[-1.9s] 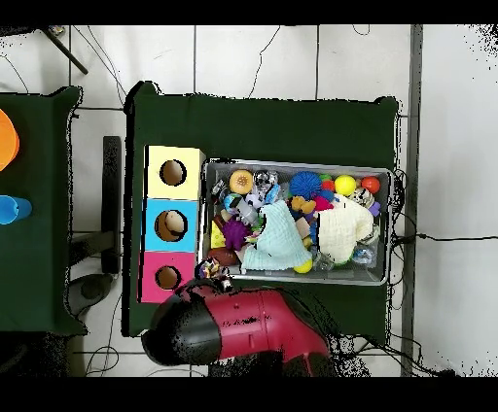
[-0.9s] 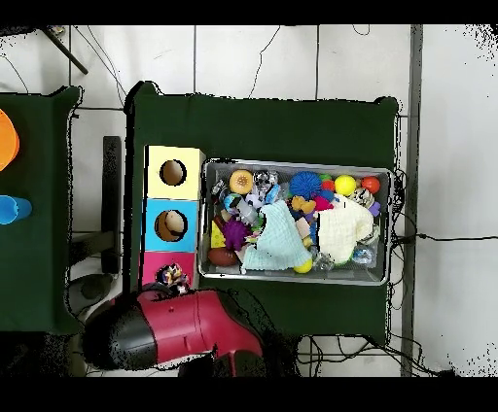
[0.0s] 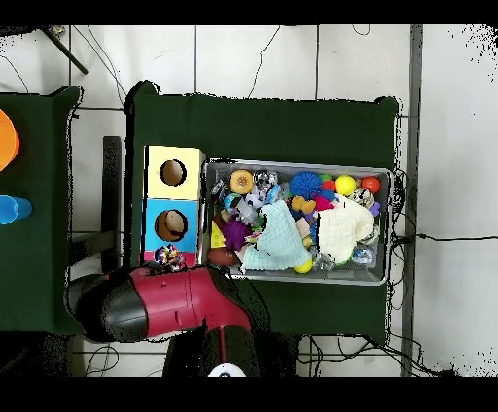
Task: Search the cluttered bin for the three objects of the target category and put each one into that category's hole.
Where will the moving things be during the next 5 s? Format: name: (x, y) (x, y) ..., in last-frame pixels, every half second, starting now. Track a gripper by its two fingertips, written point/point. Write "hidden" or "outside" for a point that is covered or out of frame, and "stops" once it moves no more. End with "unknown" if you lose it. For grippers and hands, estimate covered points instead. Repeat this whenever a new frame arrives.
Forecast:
multicolored woven ball: (167, 256) (170, 249) (167, 240) (168, 226) (163, 217) (158, 217) (155, 216) (157, 213) (158, 212) (159, 210) (158, 207)
gripper: (170, 266)/(170, 266) (173, 261)/(173, 261) (169, 250)/(169, 250) (167, 236)/(167, 236) (165, 227)/(165, 227) (159, 227)/(159, 227) (155, 226)/(155, 226) (158, 223)/(158, 223) (160, 220)/(160, 220) (161, 216)/(161, 216) (161, 214)/(161, 214)

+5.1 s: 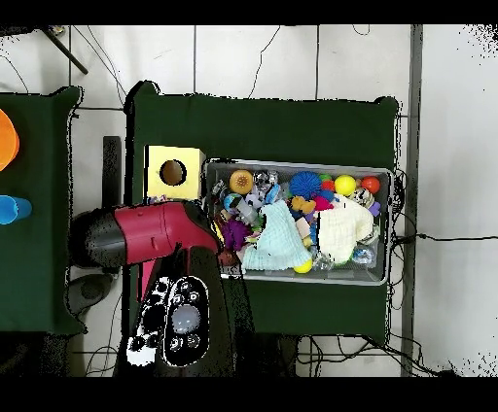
multicolored woven ball: (158, 206) (154, 199) (149, 191) (150, 187) (156, 182) (156, 180) (158, 174) (163, 173) (168, 173) stops
gripper: (161, 213)/(161, 213) (157, 208)/(157, 208) (152, 202)/(152, 202) (152, 198)/(152, 198) (156, 193)/(156, 193) (156, 190)/(156, 190) (157, 185)/(157, 185) (162, 183)/(162, 183) (167, 184)/(167, 184) stops

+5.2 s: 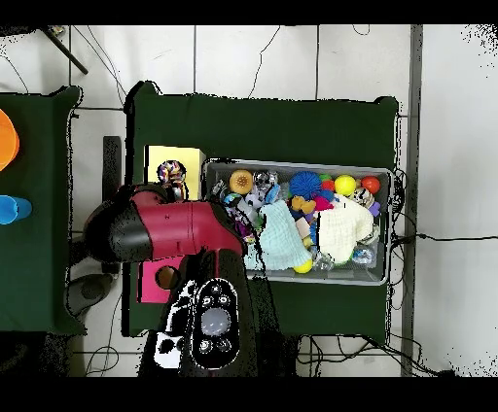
gripper: (171, 182)/(171, 182) (171, 182)/(171, 182) (174, 181)/(174, 181) (177, 180)/(177, 180) (180, 182)/(180, 182) (173, 184)/(189, 182) (173, 185)/(189, 183) (173, 185)/(189, 184) (173, 185)/(189, 184) (171, 183)/(188, 182) (170, 180)/(187, 179)

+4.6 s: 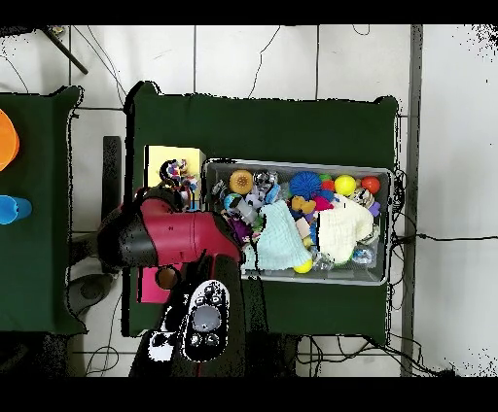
gripper: (171, 183)/(188, 182) (170, 179)/(187, 178) (172, 176)/(190, 175) (172, 179)/(189, 178) (171, 182)/(188, 181) (170, 186)/(187, 185) (176, 191)/(192, 190) (179, 187)/(196, 187) (180, 185)/(196, 184) (178, 183)/(195, 183) (175, 178)/(191, 177)

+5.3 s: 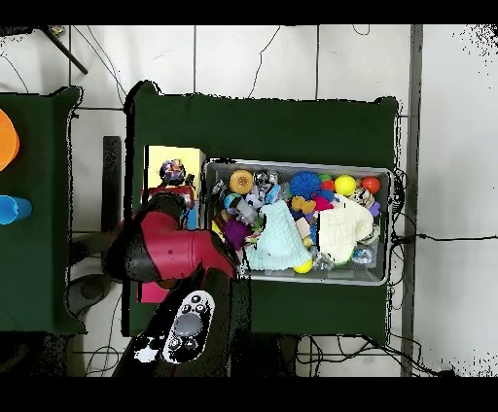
gripper: (177, 176)/(192, 174) (184, 177)/(199, 176) (188, 178)/(204, 177) (187, 176)/(202, 175) (189, 175)/(204, 174) (189, 178)/(204, 178) (186, 184)/(202, 185) (186, 211)/(203, 212) (191, 219)/(209, 221) (218, 222)/(234, 224) (241, 230)/(257, 232)

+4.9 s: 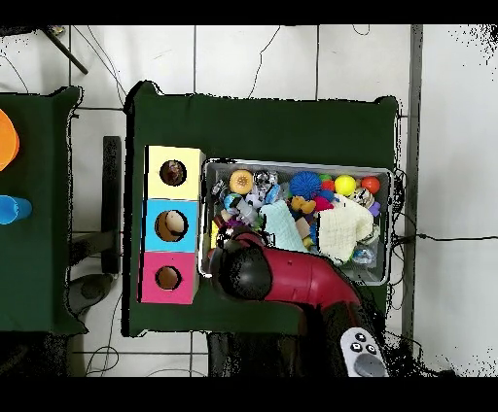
gripper: (238, 227)/(255, 229) (237, 239)/(253, 240) (228, 243)/(243, 242) (234, 250)/(249, 249) (238, 264)/(253, 264) (239, 267)/(253, 267) (243, 257)/(258, 256) (247, 254)/(262, 253) (248, 250)/(262, 250) (245, 239)/(260, 238) (248, 240)/(263, 239)

